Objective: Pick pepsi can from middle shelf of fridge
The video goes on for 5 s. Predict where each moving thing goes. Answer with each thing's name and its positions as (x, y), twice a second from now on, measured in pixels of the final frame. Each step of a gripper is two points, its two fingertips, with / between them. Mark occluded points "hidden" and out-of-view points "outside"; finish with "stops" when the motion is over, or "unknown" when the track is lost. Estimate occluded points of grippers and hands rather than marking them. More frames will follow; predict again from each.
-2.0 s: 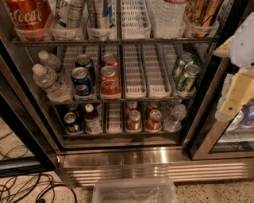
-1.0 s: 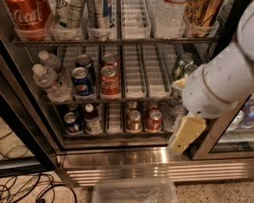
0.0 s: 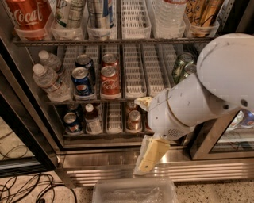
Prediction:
robot gripper: (135, 101)/(136, 173) (129, 105)/(128, 178) (114, 107)/(107, 176) (104, 101)/(87, 164) (105, 90)/(76, 145) (106, 83)/(68, 132) (106, 85)/(65, 132) (101, 90)/(61, 133) (86, 100)/(50, 138) (78, 102)/(53, 127) (83, 99)/(61, 117)

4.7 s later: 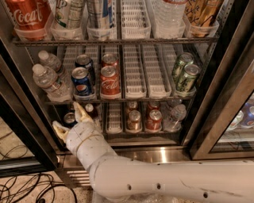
robot gripper: (75, 103)/(54, 123) (87, 97)/(64, 114) (98, 92)/(74, 105) (98, 87)/(73, 99) (96, 83)/(69, 95) (93, 81)/(66, 93) (93, 79)/(66, 91) (94, 78)/(68, 89) (94, 77)/(69, 87) stops

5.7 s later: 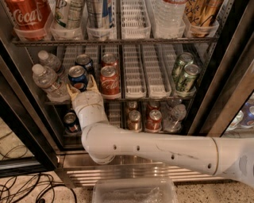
blue Pepsi can: (80, 80) (81, 80) (82, 80) (83, 80) (84, 80) (84, 80) (87, 83) (90, 88) (93, 93) (100, 87) (105, 82)
dark blue Pepsi can: (86, 69) (86, 69) (86, 69) (86, 70) hidden hidden hidden hidden (83, 82) stops
robot gripper: (91, 75)/(68, 84) (92, 74)/(68, 84) (94, 73)/(69, 83) (94, 73)/(69, 83) (94, 73)/(69, 83) (94, 73)/(68, 84) (96, 75)/(71, 88) (97, 78)/(74, 93) (99, 80)/(78, 99) (106, 74)/(88, 93) (111, 68)/(93, 89)

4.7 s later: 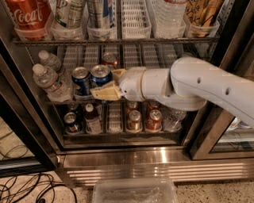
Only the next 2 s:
blue Pepsi can: (103, 84) (105, 81) (106, 79) (102, 84) (98, 93)
robot gripper: (109, 71)/(91, 91) (111, 66)/(94, 88) (112, 65)/(94, 86) (108, 69)/(91, 91) (105, 77)/(87, 101)

